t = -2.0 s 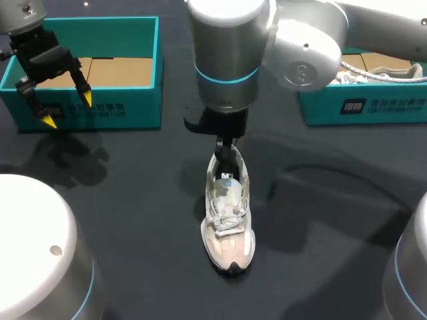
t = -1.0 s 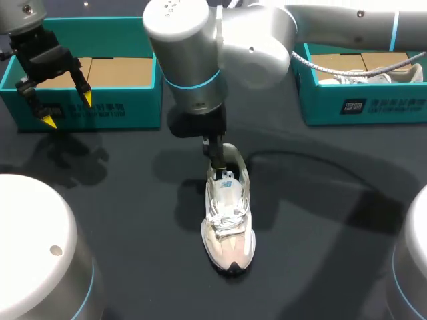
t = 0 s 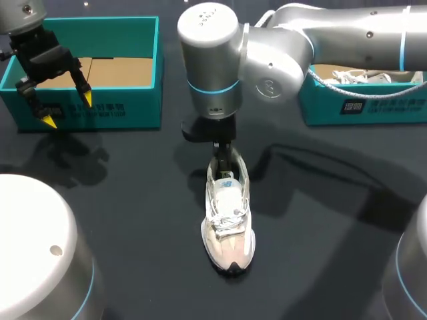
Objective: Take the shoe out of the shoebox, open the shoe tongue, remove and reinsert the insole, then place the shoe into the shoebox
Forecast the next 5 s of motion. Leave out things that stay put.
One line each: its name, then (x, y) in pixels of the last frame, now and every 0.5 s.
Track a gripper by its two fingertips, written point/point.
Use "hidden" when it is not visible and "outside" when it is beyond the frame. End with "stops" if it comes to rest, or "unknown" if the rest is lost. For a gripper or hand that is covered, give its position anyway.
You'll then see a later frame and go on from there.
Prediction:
beige and white sneaker: (228, 211) (222, 210) (228, 197) (243, 177) (245, 168) (279, 115) (298, 112) (360, 68) (387, 51) (406, 24) (410, 5)
robot's right gripper: (226, 174)/(226, 151) (226, 167)/(227, 162) (237, 154)/(237, 149) (250, 131)/(250, 126) (256, 121)/(257, 117) (282, 69)/(282, 64) (298, 63)/(297, 57) (349, 20)/(348, 15) (369, 9)/(368, 3) outside outside

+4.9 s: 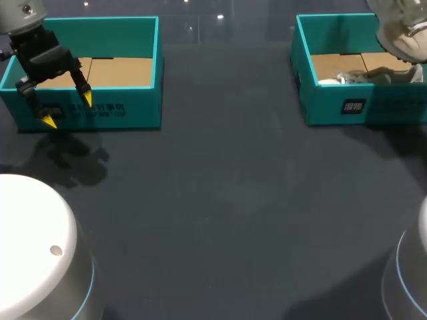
beige and white sneaker: (408, 7) (418, 0) (405, 10) (389, 14) (381, 16) (379, 18) (375, 17) (372, 22) (369, 24) (366, 40) (364, 45)
robot's right gripper: outside outside outside outside outside outside outside (426, 17)/outside (422, 21)/outside (418, 36)/(423, 35) (414, 41)/(419, 40)

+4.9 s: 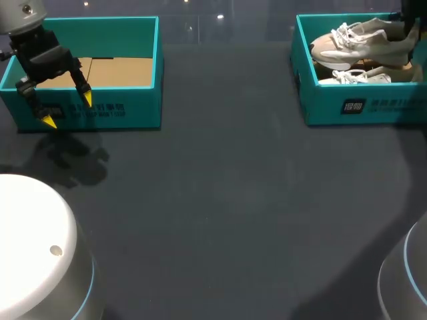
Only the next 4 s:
beige and white sneaker: (364, 45) (362, 47) (360, 53) stops
robot's left gripper: (86, 108)/(56, 127) (86, 108)/(56, 127) (86, 108)/(56, 127) (86, 108)/(56, 127) (86, 108)/(56, 127) (86, 108)/(56, 127) (86, 108)/(56, 127) (85, 103)/(57, 123) (66, 78)/(53, 97)
robot's right gripper: (414, 41)/(419, 39) (410, 43)/(415, 42) (405, 48)/(410, 47) (403, 54)/(408, 53) (394, 52)/(411, 48) (387, 37)/(418, 31) (381, 29)/(414, 21) (379, 37)/(414, 29) (381, 39)/(416, 31)

